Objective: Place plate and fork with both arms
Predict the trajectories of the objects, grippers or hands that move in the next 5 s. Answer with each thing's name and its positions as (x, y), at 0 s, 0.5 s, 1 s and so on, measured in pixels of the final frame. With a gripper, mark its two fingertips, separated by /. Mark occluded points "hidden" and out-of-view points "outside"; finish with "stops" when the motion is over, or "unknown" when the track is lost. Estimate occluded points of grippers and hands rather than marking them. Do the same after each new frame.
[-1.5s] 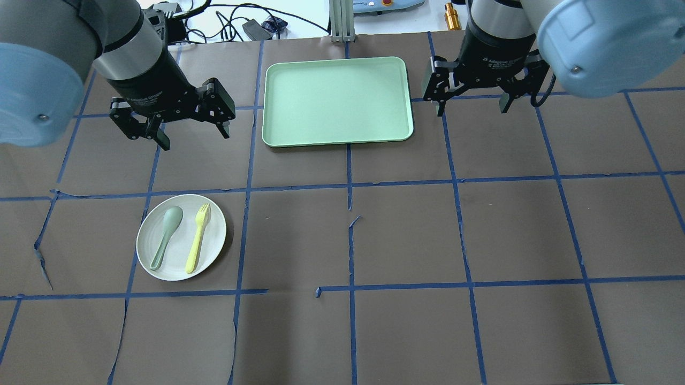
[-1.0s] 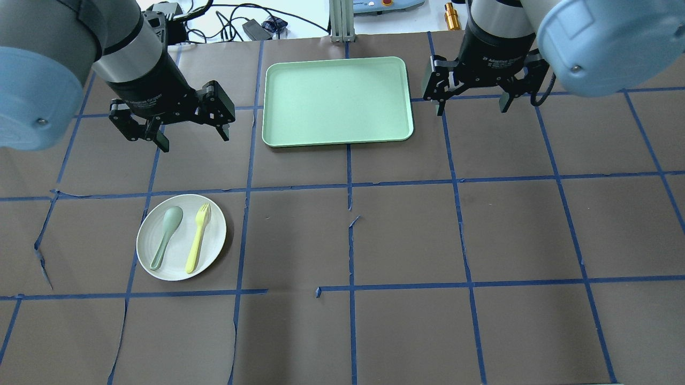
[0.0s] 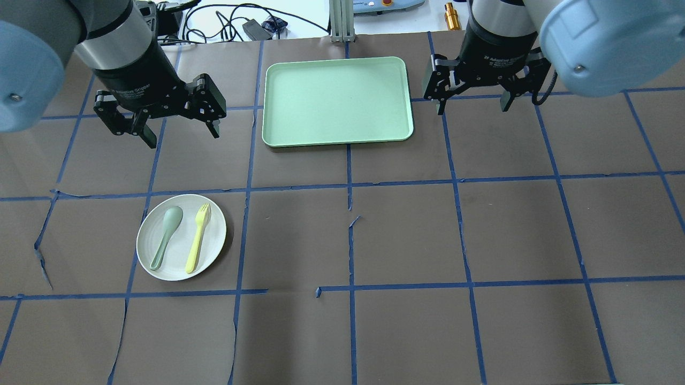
white plate: (181, 237) (181, 237) (181, 237) (181, 237) (181, 237) (181, 237) (180, 237) (182, 235) (190, 218) (203, 179) (242, 141)
yellow fork: (197, 237) (197, 237) (197, 237) (197, 237) (197, 237) (197, 237) (195, 238) (195, 236) (202, 220) (216, 181) (253, 144)
pale green spoon: (167, 235) (167, 235) (167, 235) (167, 235) (167, 235) (167, 235) (166, 235) (168, 232) (176, 216) (190, 178) (230, 142)
robot's left gripper: (158, 144)/(215, 134) (158, 145)/(215, 135) (157, 149)/(213, 140) (116, 170)/(165, 164) (117, 211)/(157, 209) (122, 236)/(154, 235) (132, 241)/(152, 240) (142, 241)/(145, 241) (149, 222)/(151, 221) (157, 184)/(159, 184) (199, 145)/(200, 145)

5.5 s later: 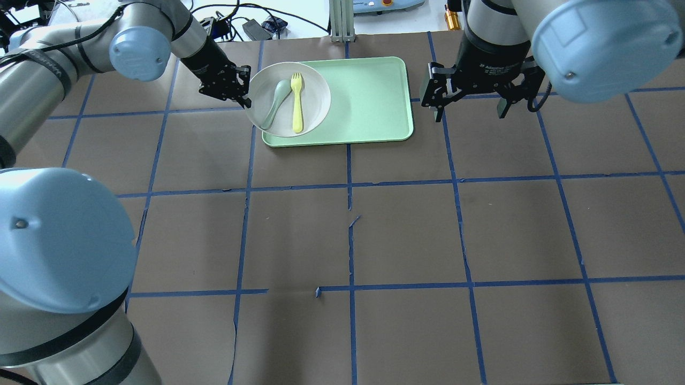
white plate: (288, 99) (326, 91) (341, 89) stops
yellow fork: (296, 103) (333, 93) (349, 91) stops
pale green spoon: (277, 102) (315, 95) (332, 92) stops
robot's left gripper: (246, 106)/(248, 106) (288, 99)/(290, 99) (305, 98)/(306, 97) (300, 98)/(310, 94) (267, 98)/(298, 88) (211, 116)/(251, 108) (176, 134)/(225, 123) (166, 131)/(220, 123) (171, 132)/(225, 125) stops
robot's right gripper: (441, 116)/(498, 114) (440, 117)/(497, 115) (440, 118)/(497, 115) (440, 118)/(497, 115) (440, 118)/(497, 115) (441, 117)/(498, 115) (441, 117)/(498, 115) (441, 117)/(498, 114) (440, 118)/(497, 114) (409, 111)/(458, 106) (368, 98)/(406, 95)

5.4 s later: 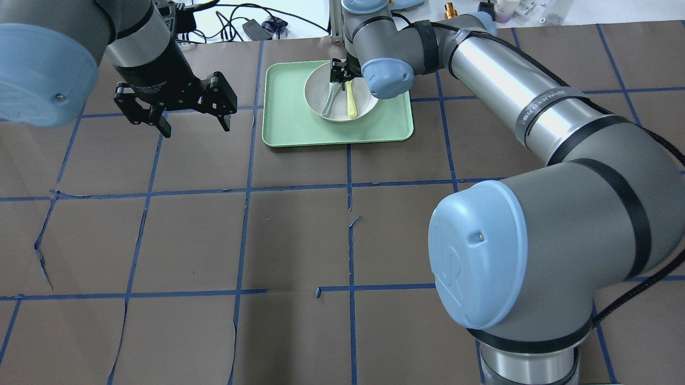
yellow fork: (350, 93) (350, 93) (350, 93) (351, 92) (353, 88) (356, 84) (377, 83) (388, 85) (390, 90) (390, 95) (391, 97)
robot's right gripper: (349, 85)/(384, 85) (337, 88)/(369, 89) (341, 98)/(366, 98) (345, 103)/(365, 102) (355, 103)/(358, 103) (359, 93)/(362, 93) (389, 91)/(392, 90) (393, 95)/(396, 95) (396, 103)/(399, 103) (393, 111)/(406, 110) (384, 105)/(418, 102)

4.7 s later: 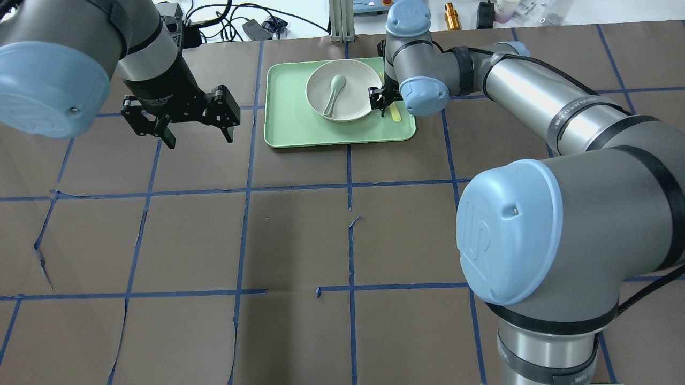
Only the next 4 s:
robot's right gripper: (388, 111)/(412, 109) (385, 97)/(420, 94) (408, 79)/(451, 75) (448, 95)/(500, 90) (455, 128)/(510, 123) stops

